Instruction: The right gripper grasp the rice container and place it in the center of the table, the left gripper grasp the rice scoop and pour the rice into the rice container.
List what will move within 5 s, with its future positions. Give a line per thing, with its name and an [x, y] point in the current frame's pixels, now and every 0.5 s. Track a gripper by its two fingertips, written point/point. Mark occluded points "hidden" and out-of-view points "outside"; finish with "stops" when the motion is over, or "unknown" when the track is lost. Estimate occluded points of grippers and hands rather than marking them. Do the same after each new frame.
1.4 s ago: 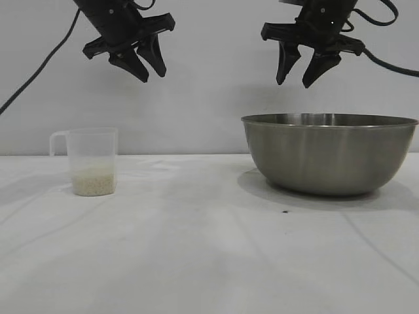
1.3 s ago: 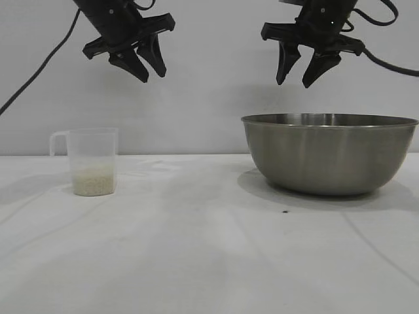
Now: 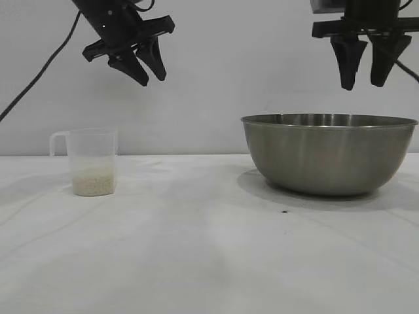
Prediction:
stainless steel bowl: [330, 154] [309, 154] [287, 155] [264, 156] [236, 160] stops
left gripper: [145, 85]/[163, 80] [145, 86]/[163, 80] [145, 86]/[163, 81] [144, 86]/[162, 81] [140, 84]/[158, 78] [138, 75]/[155, 70] [130, 67]/[148, 62] [90, 40]/[109, 38] [13, 67]/[39, 70] [24, 101]/[47, 100] [35, 134]/[57, 133]
right gripper: [348, 89]/[378, 86] [343, 105]/[367, 103] [339, 122]/[356, 121] [330, 135]/[341, 135] [306, 131]/[320, 130] [323, 93]/[349, 90] outside outside outside outside outside

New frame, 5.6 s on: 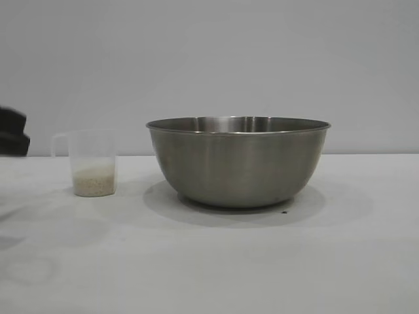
clear plastic measuring cup: [91, 162] [91, 162] [91, 162] [93, 162] [114, 123] [147, 79] [180, 80] [191, 82] [192, 74] [193, 66] [135, 66]
left gripper: [19, 153]/[27, 150] [31, 174]/[39, 170] [55, 166]/[61, 159] [76, 149]/[83, 144] [98, 117]/[105, 112] [147, 56]/[154, 50] [198, 51]/[206, 44] [209, 53]/[217, 47] [203, 44]/[210, 38] [197, 35]/[203, 29] [124, 47]/[131, 43]

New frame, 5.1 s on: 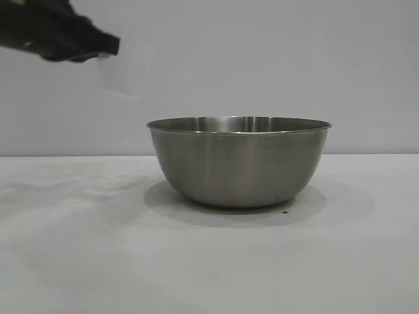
clear plastic measuring cup: [124, 66] [102, 152] [101, 166] stops
left gripper: [111, 50]/[118, 45] [89, 145]/[96, 140] [69, 173]/[76, 166] outside outside outside outside outside outside outside outside

